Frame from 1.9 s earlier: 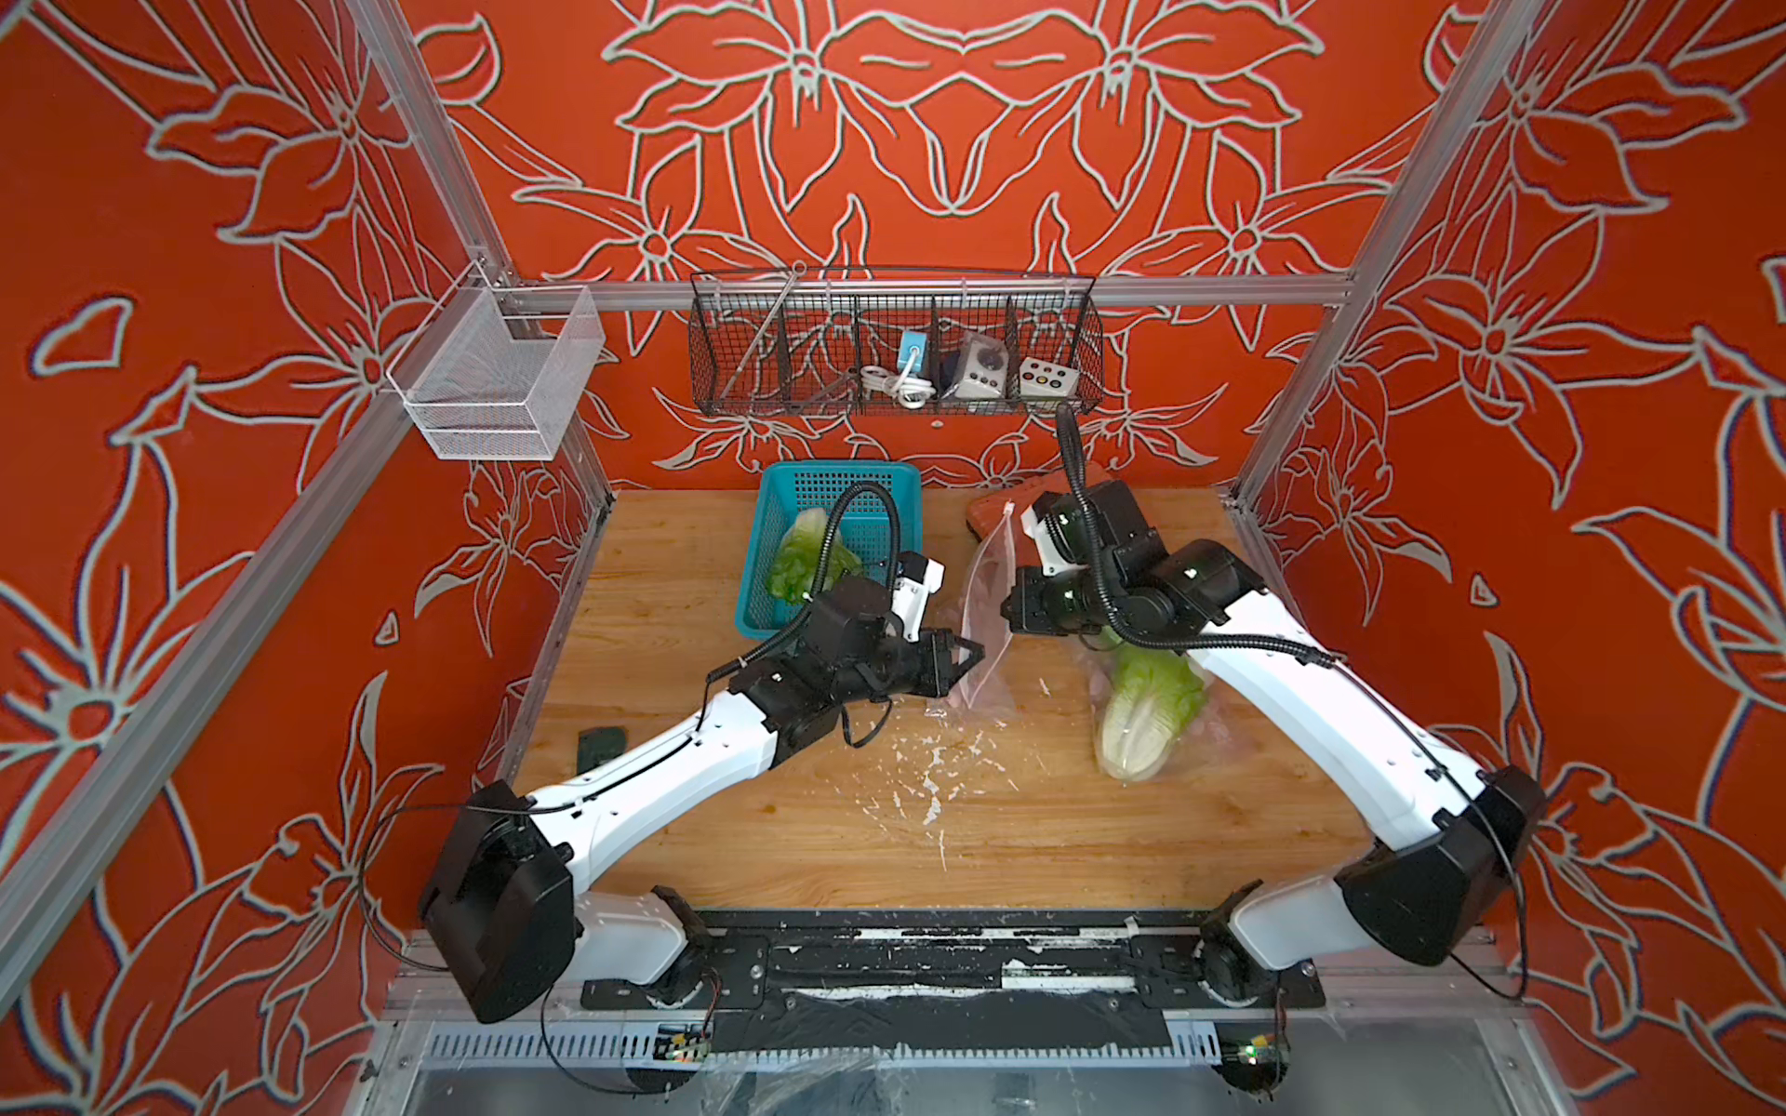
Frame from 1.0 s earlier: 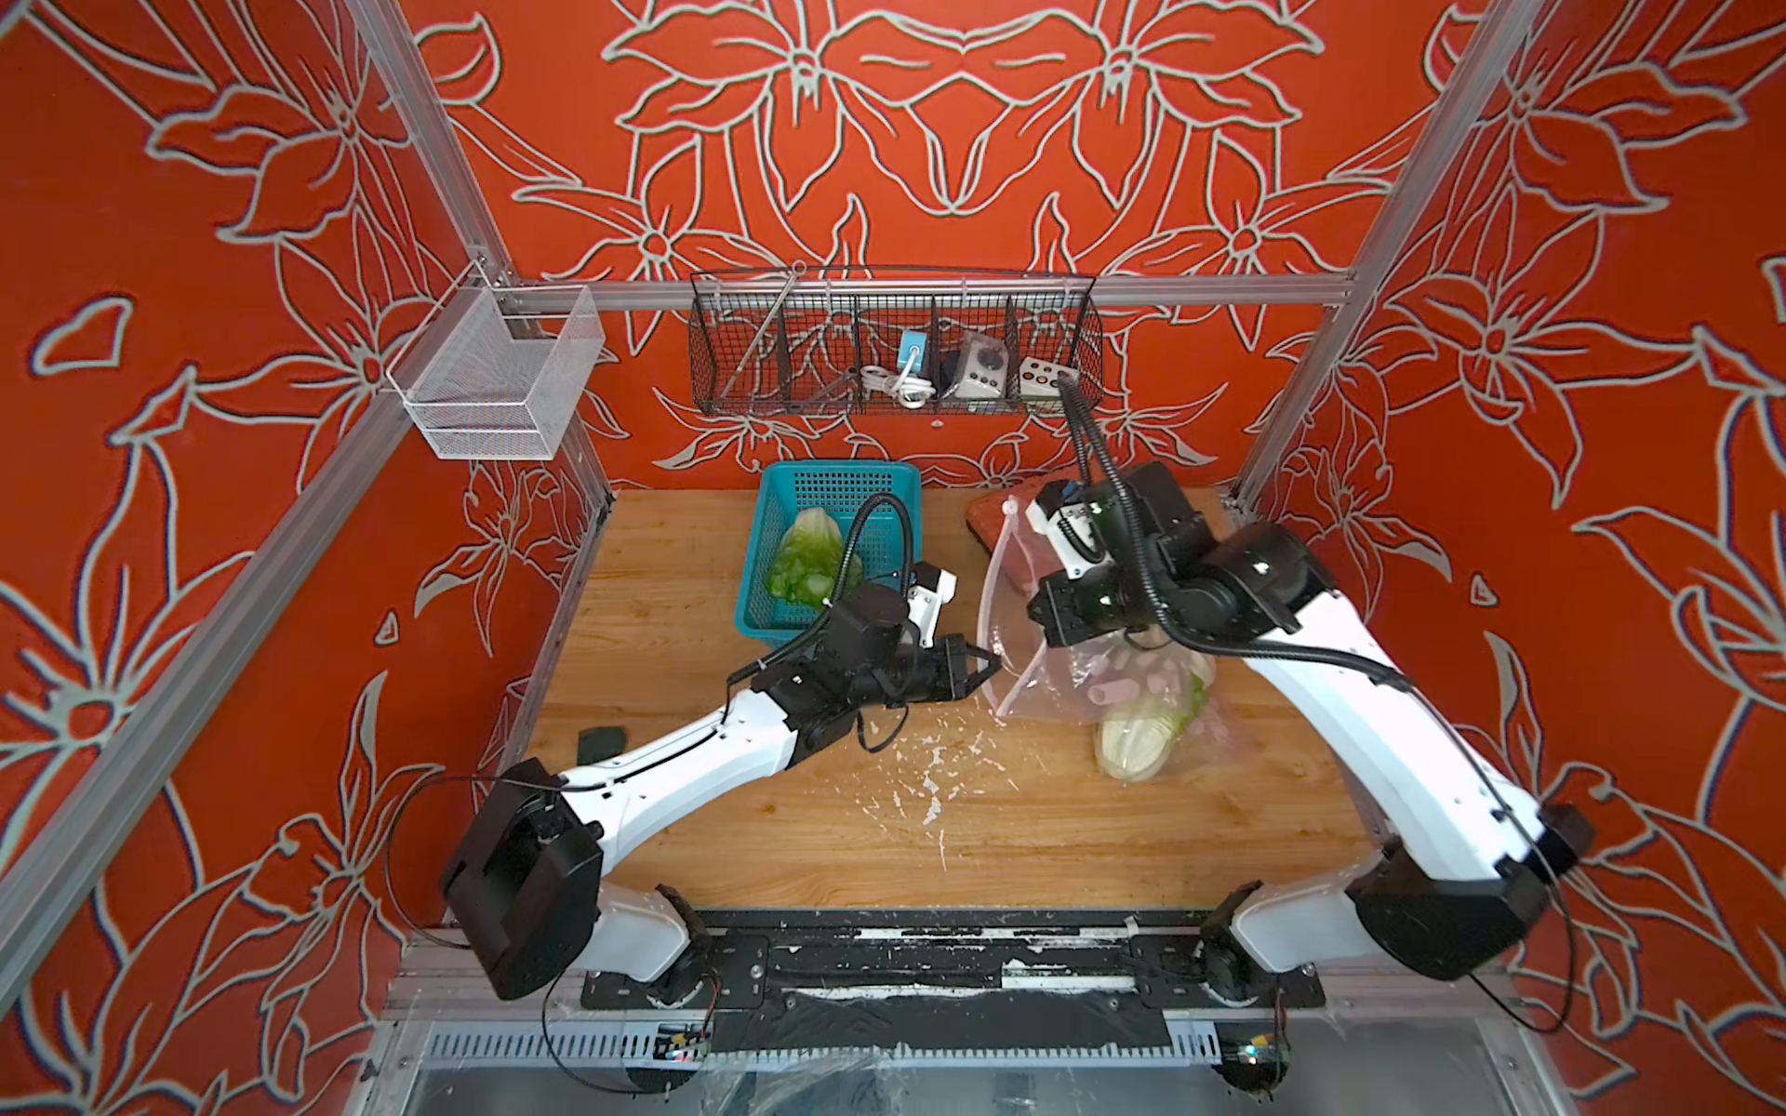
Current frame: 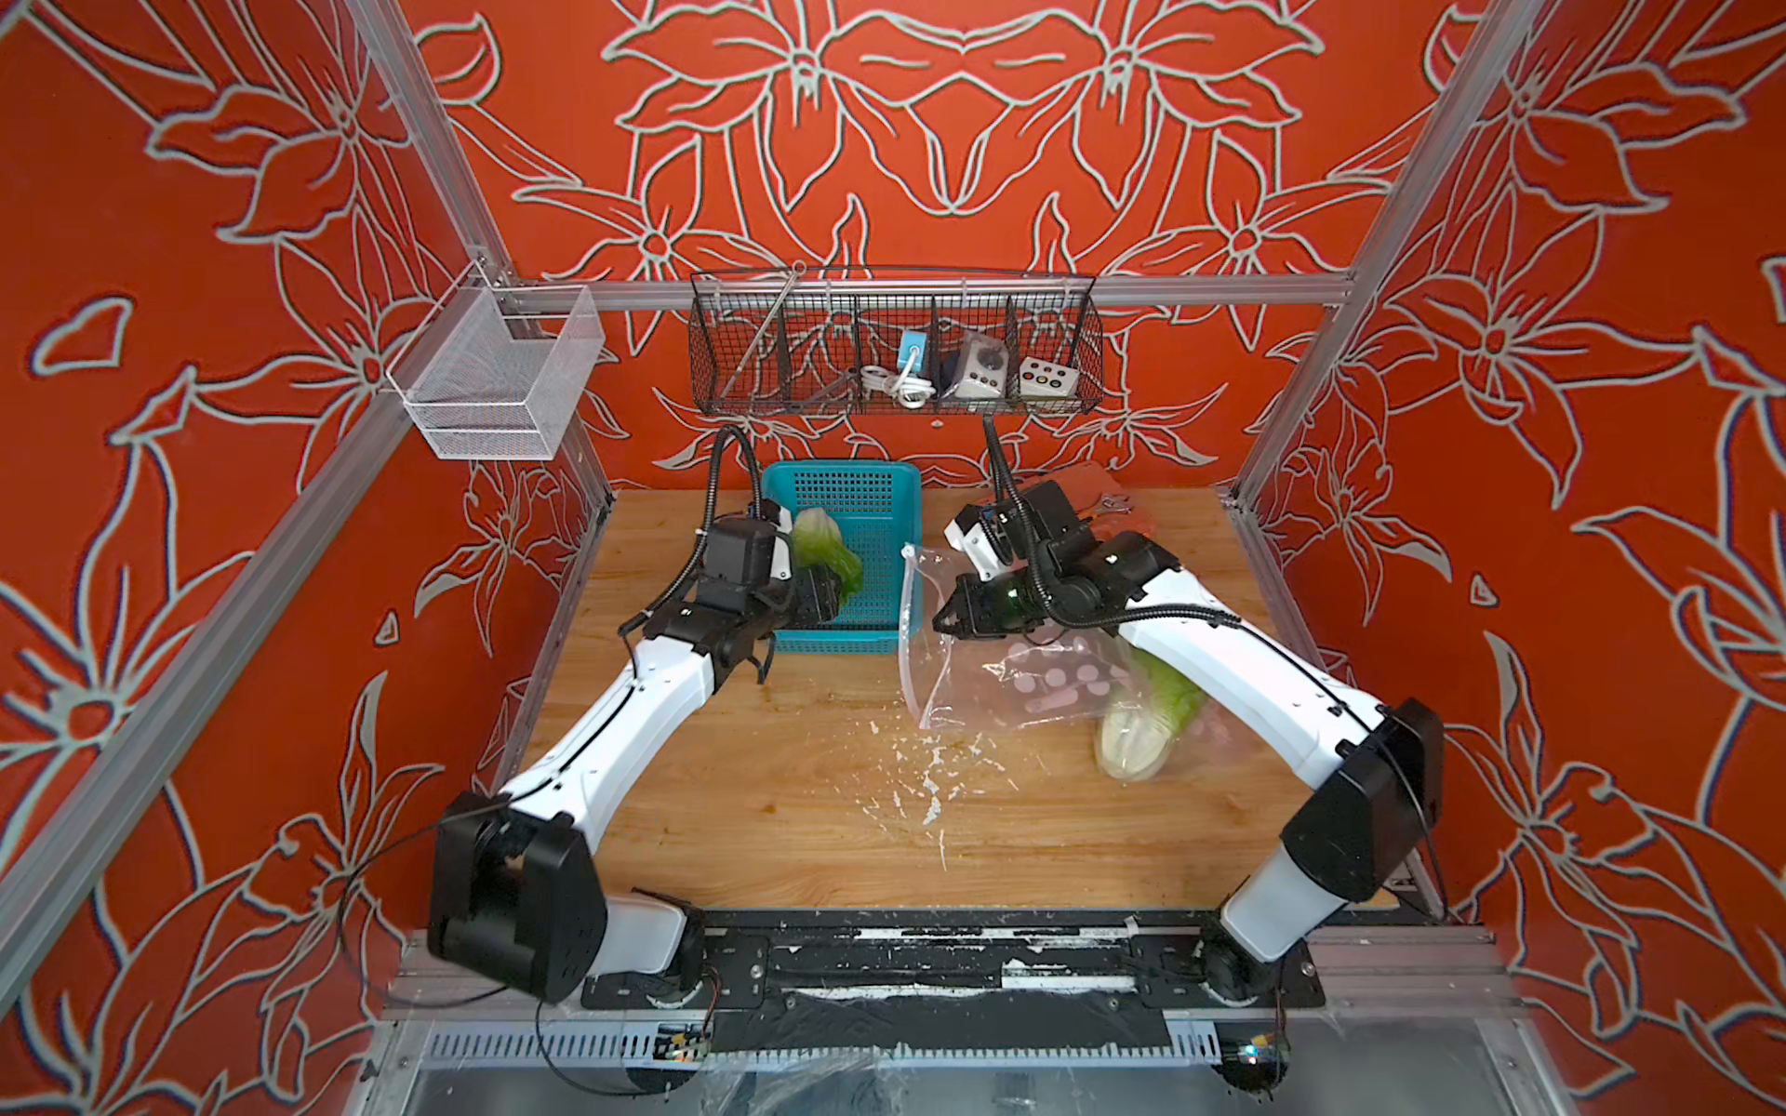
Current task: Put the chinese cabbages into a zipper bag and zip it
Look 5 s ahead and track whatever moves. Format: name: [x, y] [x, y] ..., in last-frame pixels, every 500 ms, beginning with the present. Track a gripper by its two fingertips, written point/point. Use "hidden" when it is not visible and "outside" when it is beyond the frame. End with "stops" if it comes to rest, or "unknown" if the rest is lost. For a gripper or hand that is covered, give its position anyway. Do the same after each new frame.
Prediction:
chinese cabbage: [820, 558] [823, 555] [826, 553] [821, 549] [836, 550] [890, 610] [904, 630] [924, 646] [943, 654] [901, 697] [901, 697]
clear zipper bag with pink dots: [1013, 653] [1011, 654] [1008, 655] [1014, 650] [1017, 646] [1022, 628] [1022, 631] [1009, 634] [975, 642] [904, 658] [904, 658]
robot's left gripper: [795, 589]/[839, 582] [804, 575]/[859, 559] [817, 567]/[832, 563] [808, 548]/[810, 548] [806, 574]/[807, 574] [850, 634]/[851, 635] [863, 647]/[864, 648] [883, 651]/[884, 652] [909, 601]/[925, 623] [776, 572]/[816, 575] [813, 588]/[849, 584]
robot's right gripper: [934, 626]/[935, 626] [934, 631]/[935, 631] [935, 633]/[936, 633] [950, 624]/[951, 624] [961, 628]/[962, 628] [968, 601]/[969, 600] [956, 605]/[957, 605] [926, 621]/[927, 621] [907, 592]/[907, 592] [925, 580]/[926, 580] [925, 579]/[926, 579]

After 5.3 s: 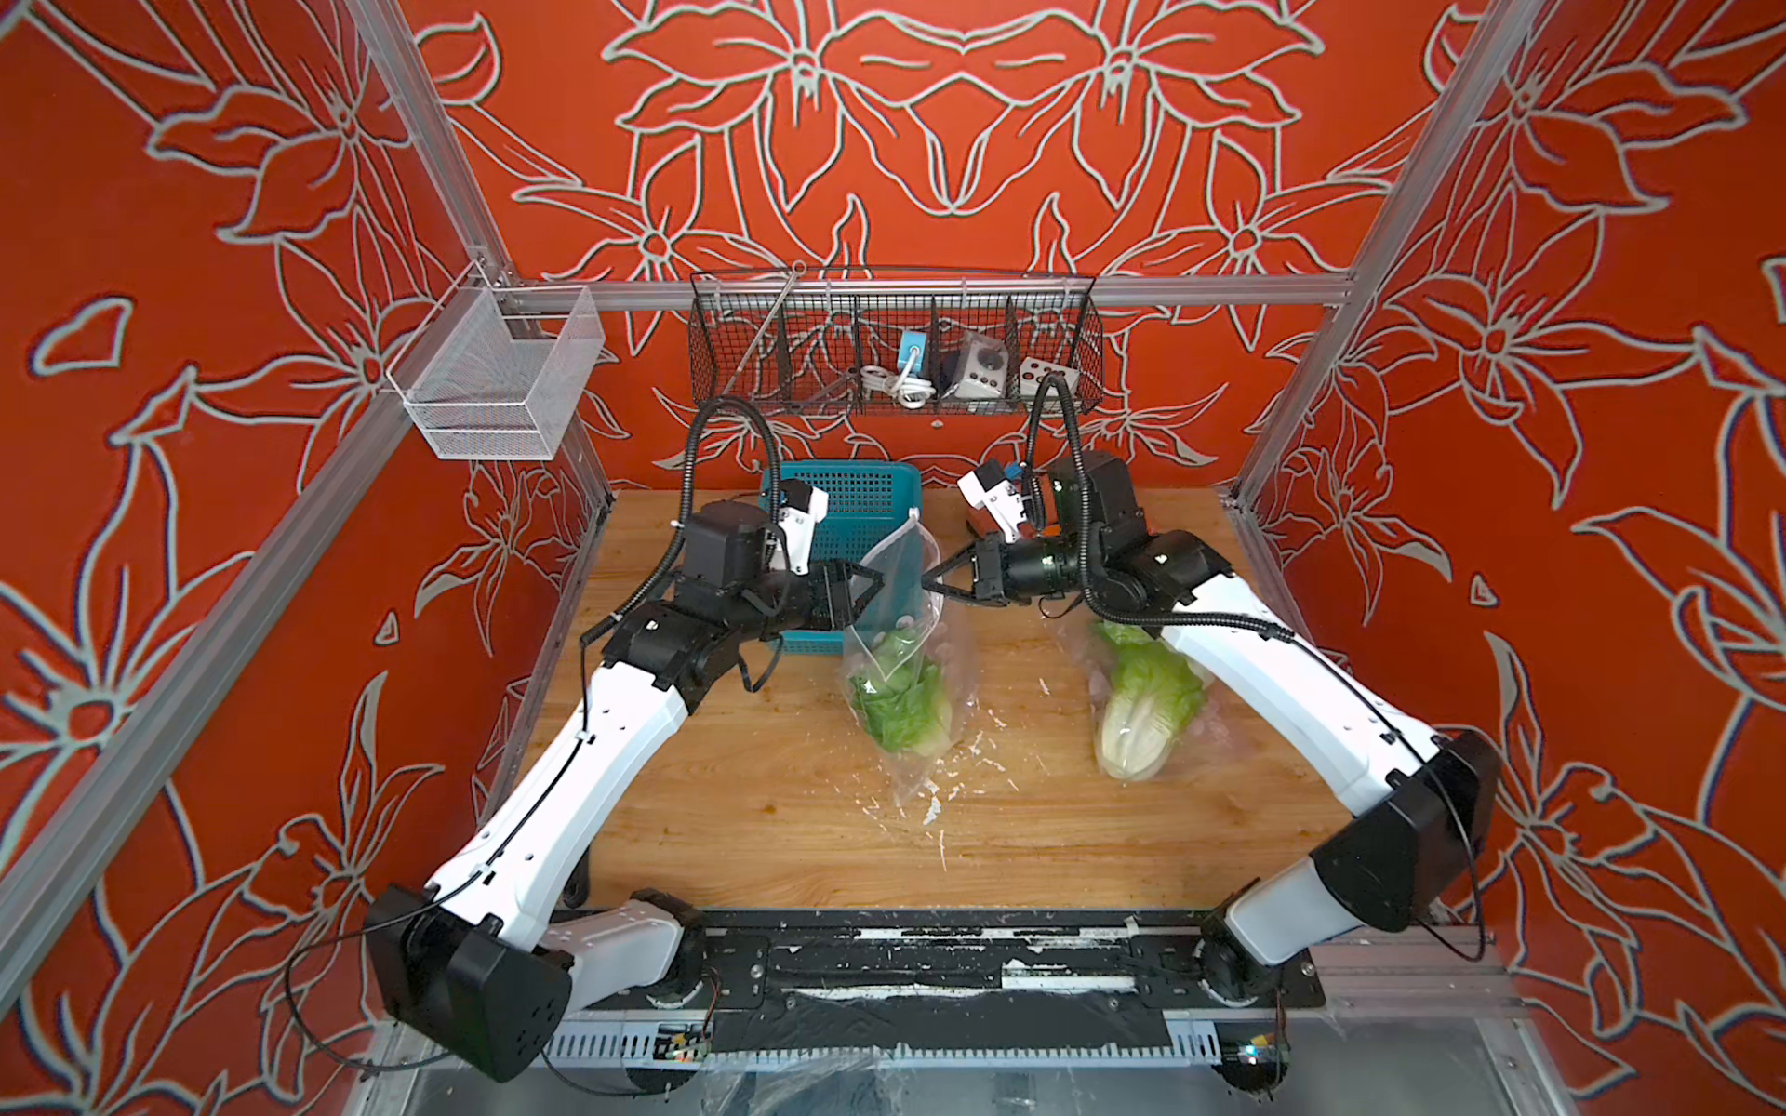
chinese cabbage: [901, 697] [913, 672] [918, 668] [923, 665] [919, 660] [920, 658] [945, 656] [984, 660] [998, 660] [998, 662] [916, 736]
clear zipper bag with pink dots: [904, 658] [913, 633] [923, 624] [933, 615] [929, 614] [929, 614] [949, 611] [993, 613] [1009, 611] [997, 619] [922, 694]
robot's left gripper: [855, 580]/[881, 581] [898, 589]/[899, 589] [915, 560]/[916, 559] [926, 534]/[927, 534] [929, 529]/[929, 529] [932, 524]/[933, 523] [921, 528]/[921, 528] [872, 527]/[902, 517] [909, 529]/[932, 532] [880, 533]/[906, 535] [757, 527]/[786, 519]
robot's right gripper: [925, 581]/[925, 582] [933, 569]/[934, 569] [936, 573]/[952, 571] [961, 647]/[994, 637] [921, 622]/[963, 608] [899, 638]/[948, 622] [957, 607]/[959, 606] [1030, 598]/[1032, 597] [1075, 578]/[1076, 578] [1017, 588]/[1018, 588] [945, 631]/[946, 630]

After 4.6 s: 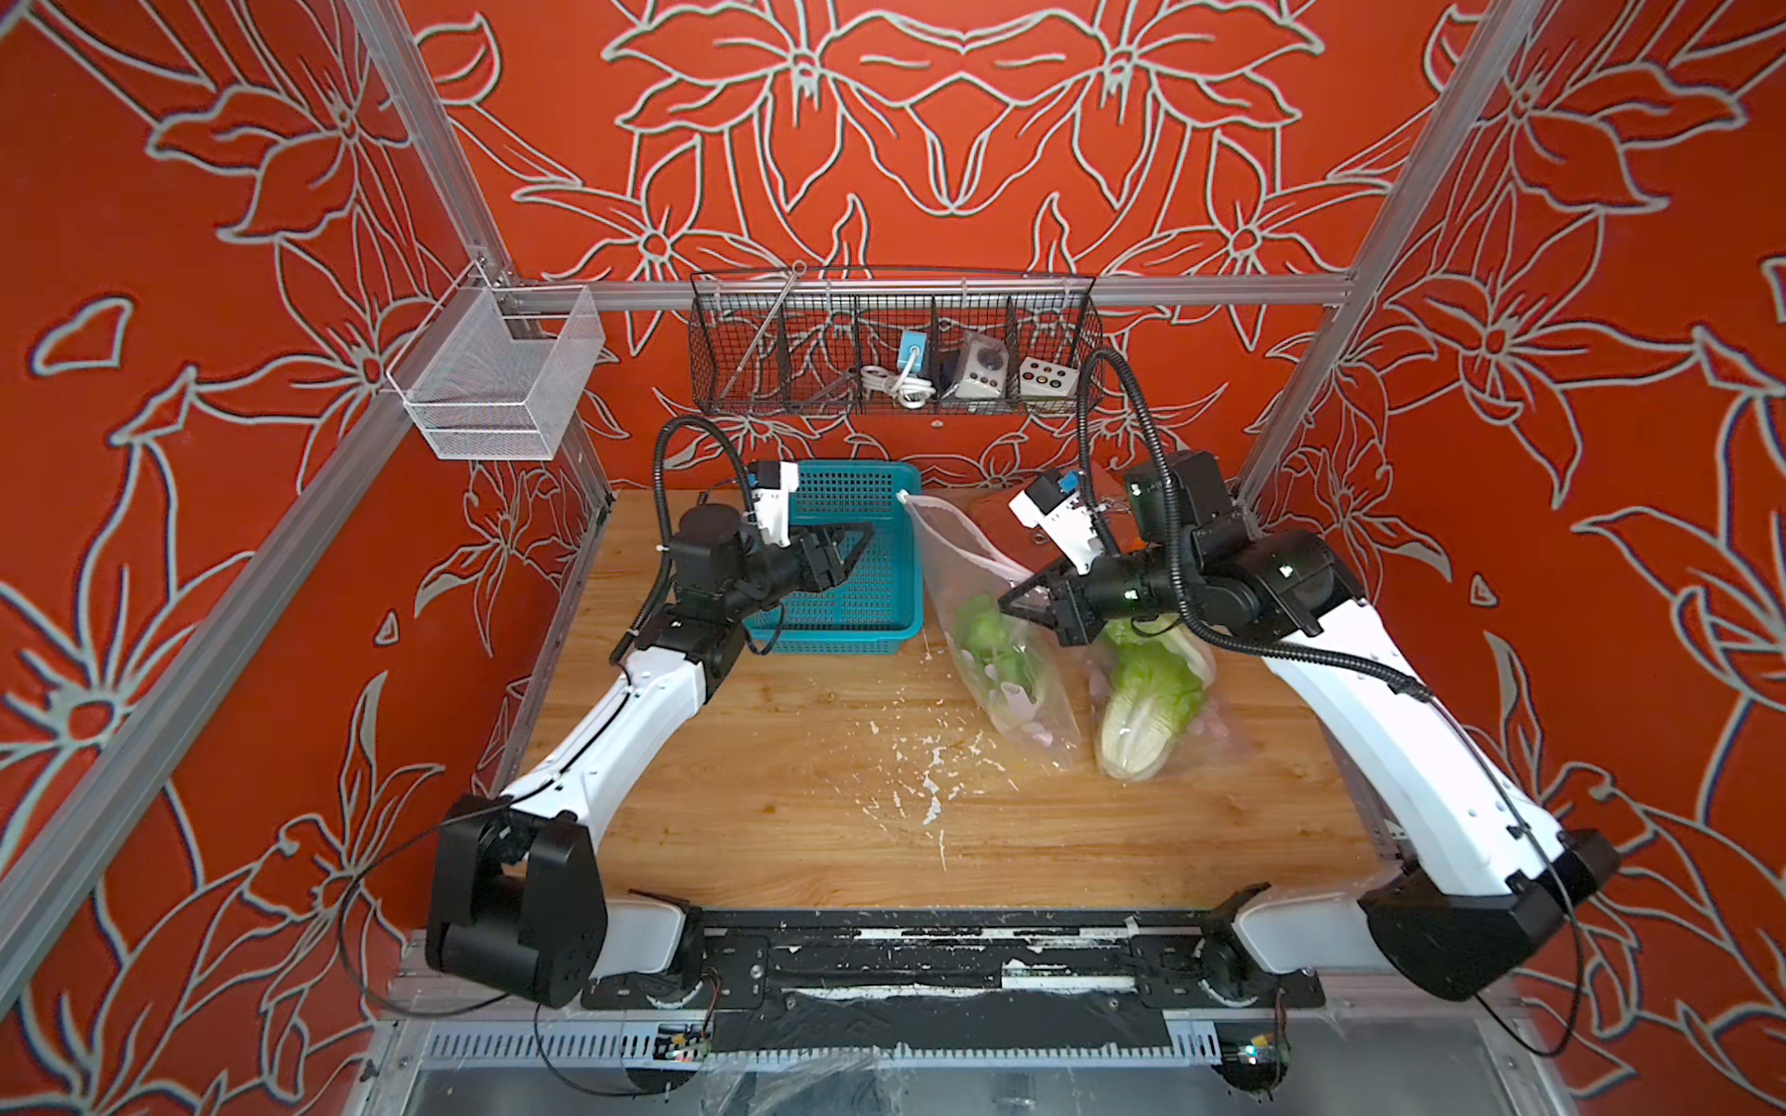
chinese cabbage: [1002, 664] [907, 733] [893, 723] [912, 716] [921, 711] [921, 711] [922, 711] [922, 706] [918, 690] [929, 694] [932, 695]
clear zipper bag with pink dots: [994, 625] [917, 689] [910, 677] [924, 673] [933, 670] [935, 670] [935, 668] [938, 661] [948, 651] [959, 658] [960, 661]
robot's left gripper: [844, 530]/[871, 529] [727, 534]/[756, 523] [737, 562]/[774, 549] [797, 579]/[822, 573] [846, 573]/[867, 569] [872, 574]/[888, 570] [874, 566]/[875, 566] [856, 555]/[856, 555] [877, 582]/[877, 583] [901, 594]/[901, 595] [903, 596]/[904, 597]
robot's right gripper: [1000, 605]/[1001, 605] [932, 633]/[932, 632] [974, 599]/[975, 598] [998, 587]/[999, 586] [998, 581]/[999, 580] [997, 582]/[998, 581] [1000, 581]/[1001, 580] [1014, 578]/[1015, 577] [1021, 556]/[1038, 544] [910, 572]/[922, 551] [891, 574]/[895, 565]

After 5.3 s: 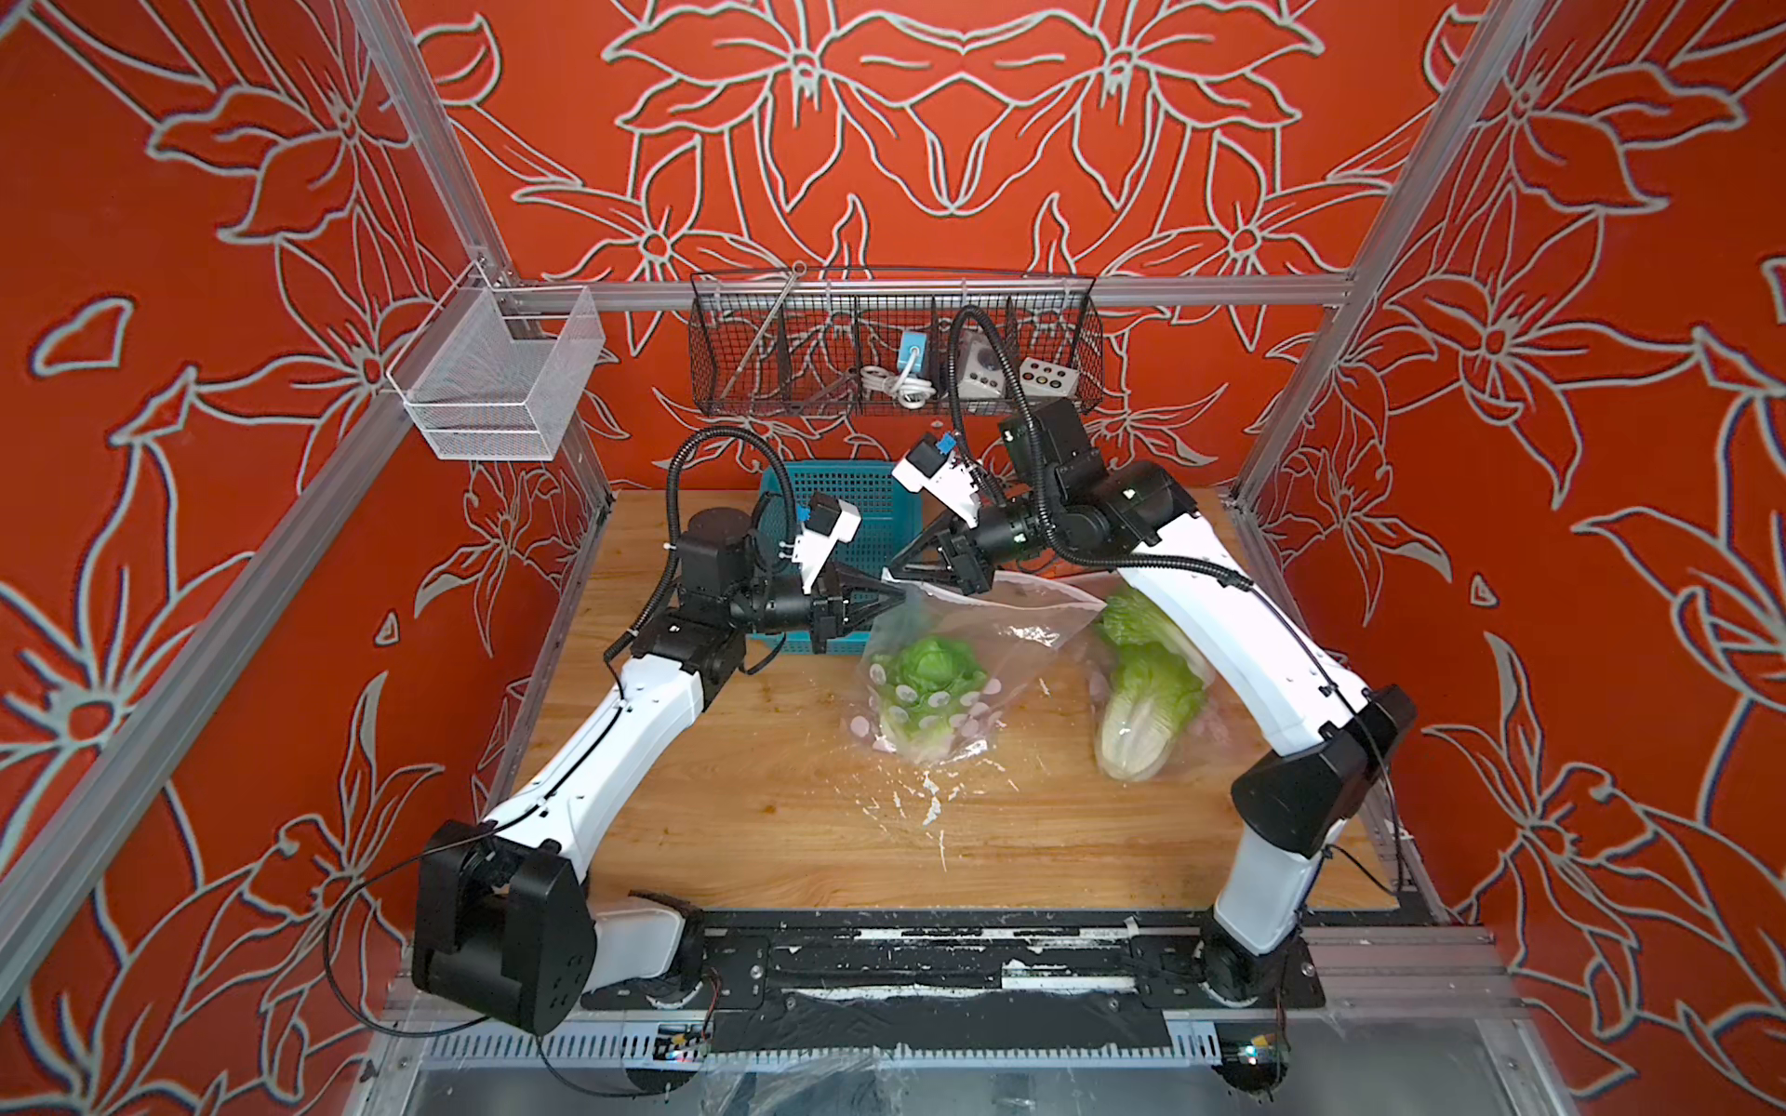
chinese cabbage: [932, 695] [932, 695] [930, 692] [914, 690] [881, 685] [871, 686] [877, 693] [926, 710] [974, 727] [992, 730] [994, 728]
clear zipper bag with pink dots: [960, 661] [960, 661] [955, 661] [930, 659] [892, 650] [878, 642] [881, 641] [935, 663] [989, 686] [1012, 693] [1013, 690]
robot's left gripper: [903, 596]/[904, 597] [903, 596]/[904, 597] [898, 595]/[899, 596] [866, 578]/[866, 578] [799, 564]/[800, 564] [793, 561]/[794, 561] [781, 574]/[782, 574] [789, 601]/[790, 600] [902, 642]/[907, 642] [875, 605]/[902, 607] [768, 638]/[815, 645]
robot's right gripper: [891, 573]/[893, 569] [888, 572]/[890, 567] [900, 578]/[902, 573] [916, 575]/[918, 570] [971, 555]/[974, 551] [975, 554]/[992, 540] [967, 643]/[1000, 634] [912, 633]/[916, 632] [1030, 668]/[1030, 669] [1081, 637]/[1114, 641] [1053, 659]/[1099, 651]

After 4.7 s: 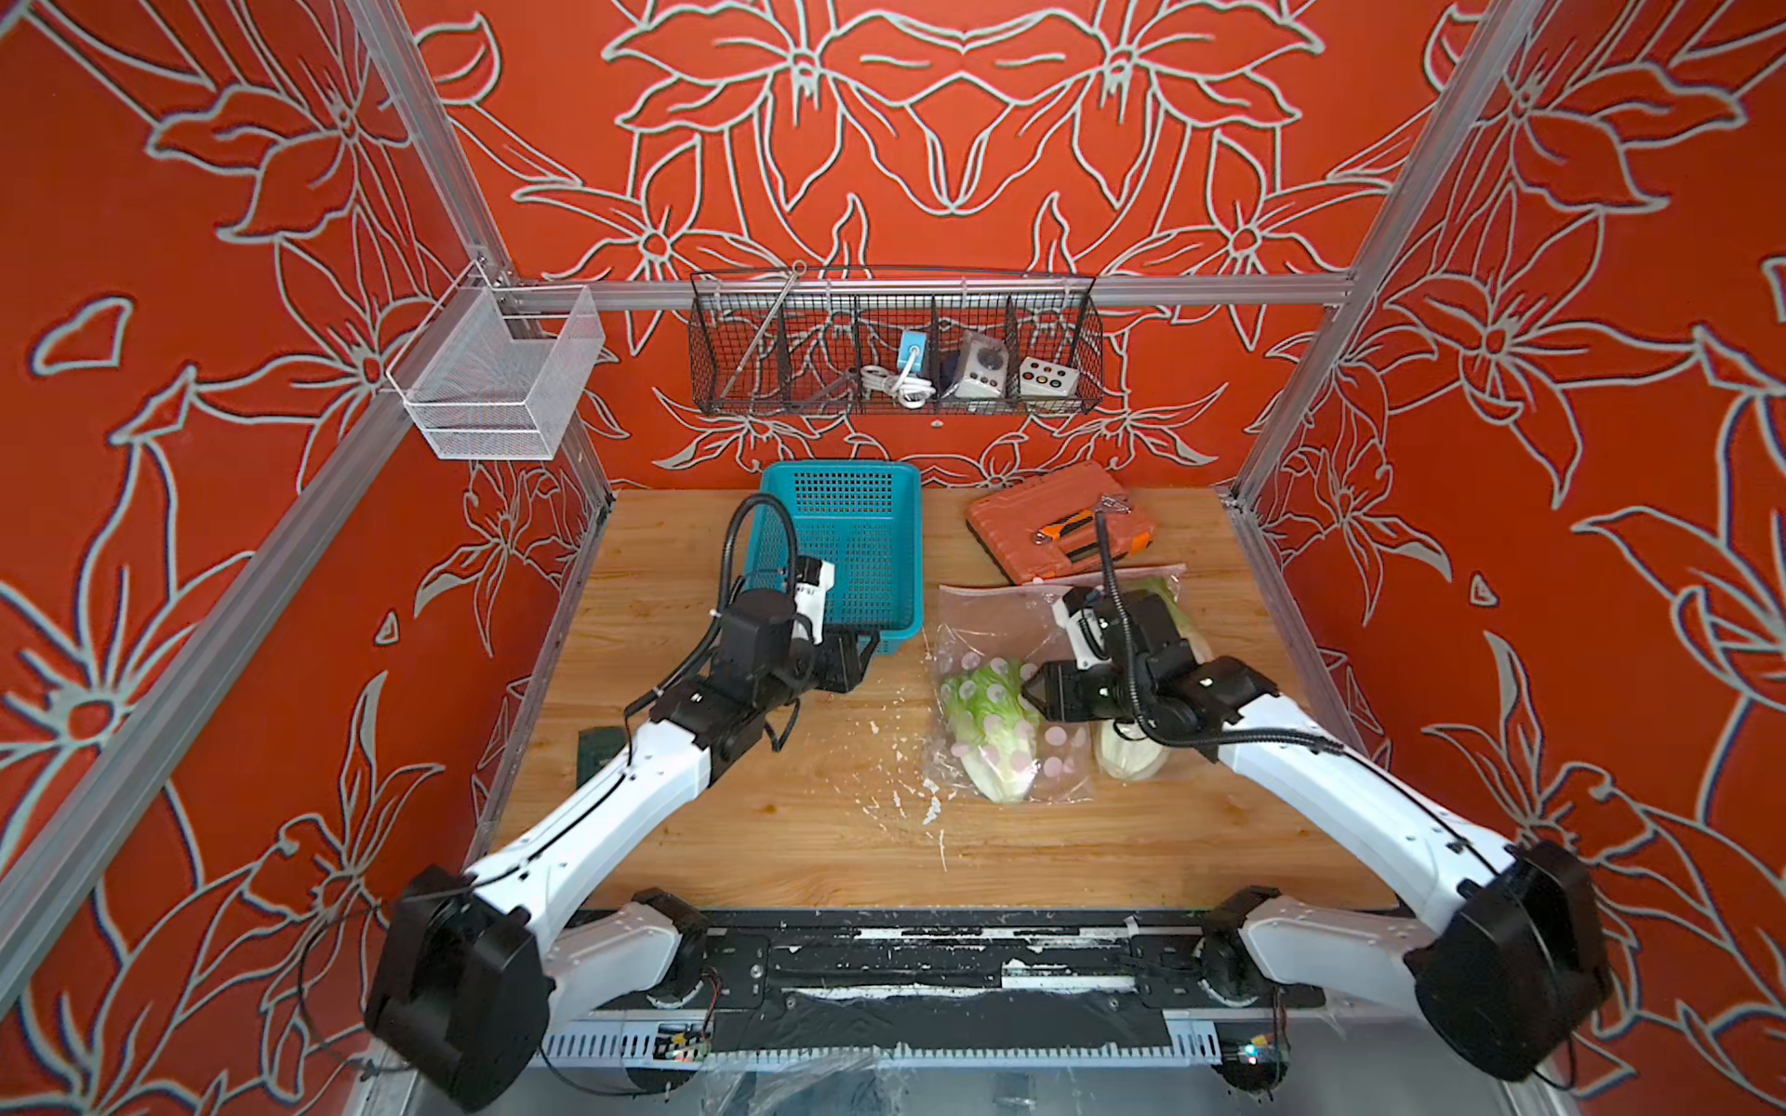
robot's left gripper: [848, 633]/[876, 636] [708, 634]/[761, 629] [666, 692]/[716, 677] [688, 678]/[741, 672] [677, 670]/[745, 660] stops
robot's right gripper: [1027, 688]/[1057, 687] [1128, 631]/[1188, 625] [1167, 657]/[1225, 662] [1174, 654]/[1227, 662] [1164, 645]/[1237, 657] stops

